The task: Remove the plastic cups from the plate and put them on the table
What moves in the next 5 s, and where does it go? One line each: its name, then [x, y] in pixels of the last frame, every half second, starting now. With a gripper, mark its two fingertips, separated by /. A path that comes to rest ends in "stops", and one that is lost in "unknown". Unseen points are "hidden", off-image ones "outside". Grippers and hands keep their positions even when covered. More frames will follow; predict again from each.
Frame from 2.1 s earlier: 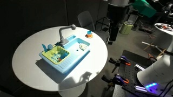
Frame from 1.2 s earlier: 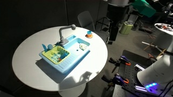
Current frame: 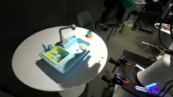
gripper: [106, 23]/[102, 28] [106, 24]/[101, 28] [105, 27]/[100, 30] [103, 31]/[98, 33] [103, 33]/[97, 35] [103, 32]/[98, 33] [101, 32]/[96, 34] [100, 33]/[95, 35] [99, 33]/[95, 35] [97, 34]/[93, 37] [94, 36]/[90, 38]

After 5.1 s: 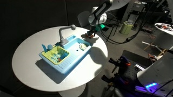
blue plastic cup: [89, 33] [89, 33] [89, 33] [89, 33] [89, 33] [89, 33] [89, 33] [89, 33] [88, 32] [87, 32] [85, 32]
orange plastic cup: [89, 35] [89, 35] [89, 35] [89, 35] [89, 35] [89, 35] [90, 35] [90, 35] [88, 34] [87, 34] [86, 34]
gripper: [94, 36]/[90, 38] [94, 37]/[90, 40] [95, 37]/[91, 39] [95, 36]/[91, 38] [94, 34]/[90, 36] [94, 34]/[90, 36] [93, 33]/[89, 36] [91, 34]/[88, 36] [89, 34]/[87, 35] [87, 33]/[85, 35] [86, 34]/[83, 35]

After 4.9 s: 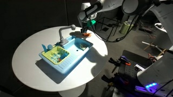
blue plastic cup: [85, 32] [87, 33] [91, 34] [96, 36] [99, 38] [98, 39] stops
orange plastic cup: [85, 34] [87, 35] [91, 37] [96, 38] [99, 40] [98, 41] [98, 41] stops
gripper: [86, 33]/[83, 35] [87, 35]/[85, 38] [90, 36]/[88, 38] [98, 37]/[96, 40] [100, 39]/[98, 41] [100, 40]/[98, 42] [100, 41]/[97, 43] [100, 40]/[96, 44] [98, 38]/[95, 42] [98, 34]/[95, 38] [105, 30]/[101, 34]

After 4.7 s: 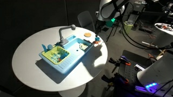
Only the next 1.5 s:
gripper: [100, 32]/[97, 37] [108, 27]/[104, 31] [109, 17]/[105, 21] [106, 12]/[101, 17]

